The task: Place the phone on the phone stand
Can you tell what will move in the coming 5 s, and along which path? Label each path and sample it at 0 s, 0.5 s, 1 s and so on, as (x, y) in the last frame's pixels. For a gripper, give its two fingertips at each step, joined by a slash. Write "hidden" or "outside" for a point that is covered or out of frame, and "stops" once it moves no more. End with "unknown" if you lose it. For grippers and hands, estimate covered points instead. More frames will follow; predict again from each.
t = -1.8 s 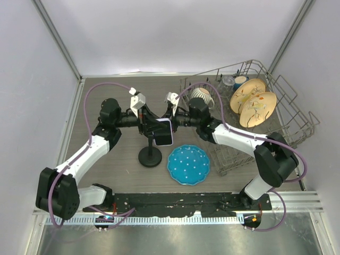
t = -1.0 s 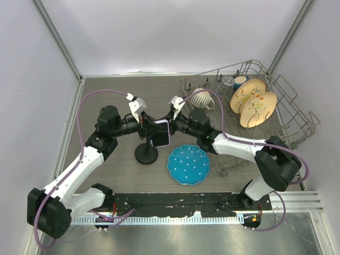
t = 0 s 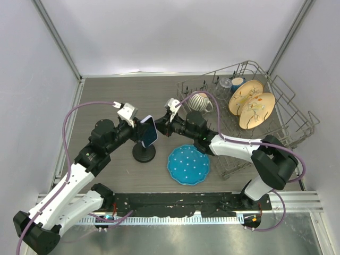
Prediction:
black round-base phone stand: (143, 147) (147, 145) (149, 145) (151, 145) (151, 142) (150, 140) (150, 139) (150, 139) (152, 142) stops
robot's left gripper: (145, 122)/(148, 123) (146, 120)/(149, 121) (147, 120)/(150, 121) (149, 119)/(152, 120) (141, 112)/(144, 113) (148, 121)/(150, 122) (152, 129)/(154, 131) (153, 130)/(154, 132) (153, 129)/(154, 131) (152, 124)/(154, 126) (150, 121)/(153, 124)
robot's right gripper: (153, 122)/(154, 121) (157, 123)/(159, 122) (158, 123)/(160, 123) (160, 124)/(161, 124) (146, 135)/(147, 133) (159, 131)/(169, 117) (158, 136)/(162, 121) (154, 136)/(155, 124) (151, 136)/(151, 131) (150, 133)/(152, 127) (150, 132)/(152, 126)

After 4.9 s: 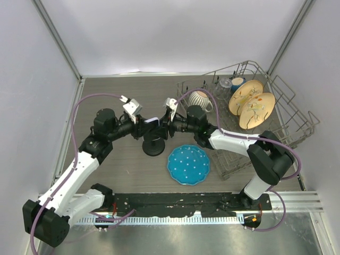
phone in lavender case: (151, 128) (145, 127) (146, 126) (150, 123) (152, 120) (152, 119) (153, 120) (152, 121) (151, 124) stops
black round-base phone stand: (153, 142) (153, 142) (153, 142) (155, 141) (156, 140) (159, 140) (161, 141) stops
robot's left gripper: (151, 122)/(153, 125) (123, 116)/(141, 121) (126, 123)/(139, 125) (137, 139)/(147, 139) (146, 130)/(155, 132) (149, 130)/(155, 131) (152, 132)/(152, 132) (140, 129)/(150, 132) (133, 117)/(145, 116) (143, 126)/(163, 129) (140, 119)/(161, 118)
robot's right gripper: (150, 133)/(152, 126) (147, 130)/(149, 126) (148, 129)/(149, 125) (154, 125)/(155, 121) (155, 125)/(155, 121) (156, 123)/(156, 119) (157, 122)/(156, 119) (154, 123)/(155, 119) (156, 127)/(157, 123) stops

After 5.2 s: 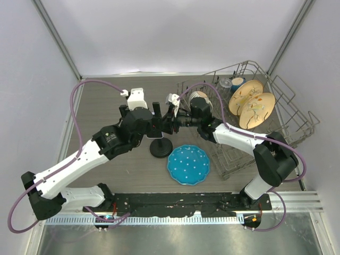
phone in lavender case: (152, 125) (152, 125) (152, 125) (147, 125) (110, 124) hidden hidden hidden hidden hidden hidden
black round-base phone stand: (160, 143) (160, 143) (160, 143) (152, 141) (115, 142) (79, 161) (79, 173) (73, 173) stops
robot's left gripper: (139, 117)/(160, 115) (141, 117)/(162, 116) (143, 115)/(159, 114) (137, 115)/(154, 115) (97, 117)/(114, 110) (52, 143)/(64, 128) (47, 161)/(56, 144) (42, 162)/(50, 144) (45, 162)/(53, 144) (40, 161)/(50, 138) (31, 143)/(40, 120)
robot's right gripper: (156, 128)/(157, 123) (156, 128)/(157, 124) (155, 128)/(157, 124) (155, 132)/(159, 120) (164, 121)/(171, 110) (170, 118)/(179, 107) (177, 121)/(186, 112) stops

